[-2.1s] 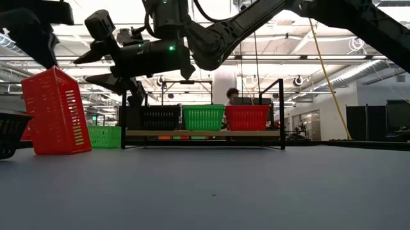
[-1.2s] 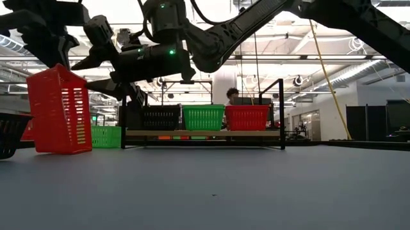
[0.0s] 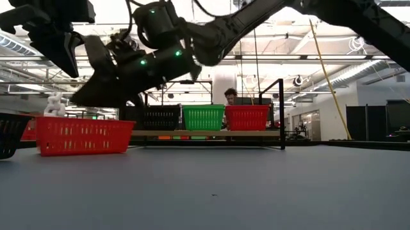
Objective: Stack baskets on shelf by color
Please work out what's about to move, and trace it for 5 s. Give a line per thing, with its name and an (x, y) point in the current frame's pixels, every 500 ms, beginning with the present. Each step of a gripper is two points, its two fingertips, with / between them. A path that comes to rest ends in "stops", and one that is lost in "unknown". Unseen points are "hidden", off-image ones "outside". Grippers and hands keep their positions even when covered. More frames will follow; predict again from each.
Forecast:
red plastic basket: (85, 135) (97, 135) (98, 135) (101, 132) (103, 109) (170, 56) (219, 64) (238, 98) (243, 110) (245, 114) (245, 115)
robot's left gripper: (77, 78)/(76, 78) (77, 78)/(76, 78) (80, 77)/(79, 77) (85, 75)/(84, 75) (84, 75)/(83, 75) (84, 75)/(83, 75) (86, 75)/(85, 75) stops
robot's right gripper: (68, 99)/(73, 102) (130, 74)/(129, 69) (37, 76)/(52, 80) (76, 137)/(89, 134) (102, 127)/(103, 127) (189, 54)/(189, 54) (245, 64)/(245, 64) (262, 104)/(262, 104) (259, 102)/(258, 101) (259, 92)/(257, 90) (266, 106)/(263, 102)

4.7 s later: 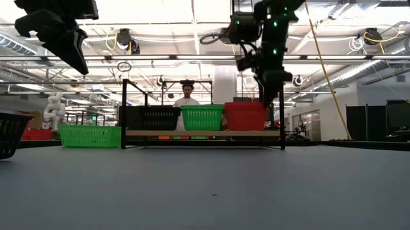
robot's left gripper: (88, 74)/(87, 74) (88, 74)/(87, 74) (71, 77)/(71, 77) (56, 78)/(56, 77) (59, 76)/(59, 76) (53, 77)/(52, 77) (52, 76)/(52, 76) (50, 75)/(49, 75) (51, 75)/(50, 74) (63, 70)/(62, 70) (78, 67)/(78, 67)
robot's right gripper: (265, 106)/(262, 103) (252, 92)/(250, 88) (192, 41)/(194, 47) outside outside/(11, 30) (11, 134)/(9, 106) (45, 99)/(60, 81) (118, 44)/(132, 44) (181, 33)/(190, 43) (177, 45)/(185, 56) (152, 43)/(162, 52)

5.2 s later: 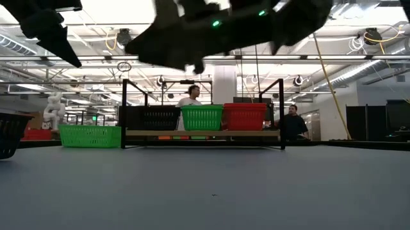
black plastic basket: (8, 135) (8, 135) (8, 135) (10, 124) hidden hidden hidden hidden hidden hidden hidden
robot's left gripper: (81, 67)/(81, 67) (76, 81)/(76, 81) (85, 79)/(86, 80) (92, 80)/(94, 82) (91, 82)/(93, 84) (87, 87)/(88, 88) (105, 81)/(109, 83) (95, 91)/(101, 93) (80, 101)/(88, 103) (71, 107)/(79, 109) (64, 116)/(72, 117)
robot's right gripper: (127, 51)/(140, 60) (69, 54)/(87, 63) (16, 65)/(32, 65) (7, 153)/(11, 133) (20, 127)/(21, 105) (83, 134)/(80, 115) (158, 116)/(156, 108) (213, 81)/(213, 78) (241, 78)/(241, 77) (244, 83)/(244, 82) (246, 84)/(244, 83)

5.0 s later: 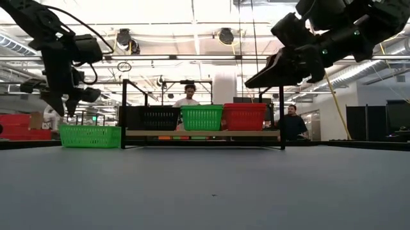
green plastic basket: (91, 136) (102, 137) (102, 137) (98, 126) (97, 125) (93, 134) (94, 135) (98, 129) (106, 103) (100, 80) (88, 66)
robot's left gripper: (64, 116)/(72, 117) (66, 131)/(74, 133) (76, 118)/(83, 118) (82, 130)/(89, 130) (82, 131)/(90, 131) (78, 131)/(85, 132) (69, 136)/(70, 137) (79, 120)/(80, 120) (90, 95)/(90, 95) (89, 69)/(90, 69) (80, 58)/(80, 58)
robot's right gripper: (246, 84)/(244, 83) (247, 86)/(246, 86) (248, 87)/(246, 87) (246, 84)/(244, 83) (246, 85)/(244, 84) (246, 85)/(244, 84) (245, 81)/(243, 80) (240, 78)/(238, 77) (240, 77)/(238, 76) (237, 36)/(234, 38) (202, 39)/(201, 40)

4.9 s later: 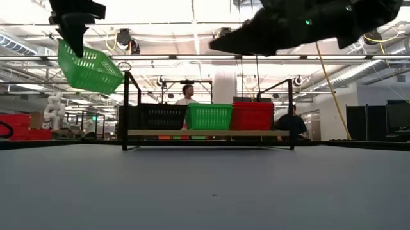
green plastic basket: (90, 67) (81, 62) (87, 22) (130, 36) (173, 49) (189, 50) (203, 54) (210, 68) (209, 86) (207, 94) (209, 101)
robot's left gripper: (81, 58)/(81, 58) (72, 54)/(72, 54) (83, 27)/(83, 27) (129, 29)/(129, 29) (165, 46)/(165, 46) (172, 46)/(173, 46) (172, 42)/(175, 40) (152, 60)/(156, 59) (142, 67)/(144, 66) (145, 66)/(146, 65) (140, 67)/(141, 67)
robot's right gripper: (212, 43)/(210, 45) (186, 43)/(185, 44) (172, 45)/(174, 43) (177, 21)/(174, 11) (195, 16)/(185, 6) (202, 46)/(196, 42) (204, 51)/(203, 50) (205, 60)/(205, 60) (211, 79)/(211, 79) (207, 87)/(207, 87) (208, 89)/(207, 87)

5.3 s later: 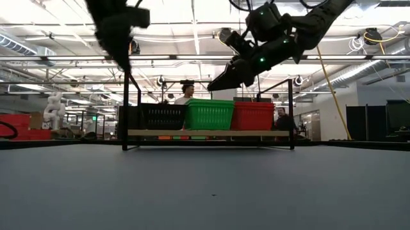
black-framed wooden shelf: (208, 121) (208, 121) (212, 122) (215, 122) stops
robot's left gripper: (130, 74)/(130, 74) (123, 105)/(123, 105) (125, 107)/(126, 107) (117, 107)/(118, 107) (102, 78)/(104, 78) (59, 87)/(60, 86) outside outside outside outside (31, 114)/(31, 114)
robot's right gripper: (206, 89)/(207, 86) (201, 59)/(198, 57) (205, 77)/(204, 72) (206, 77)/(204, 73) (205, 62)/(202, 59) (206, 56)/(202, 53) (215, 32)/(211, 33) (221, 46)/(215, 45) (219, 52)/(214, 51) (219, 53)/(214, 52) (216, 48)/(213, 47)

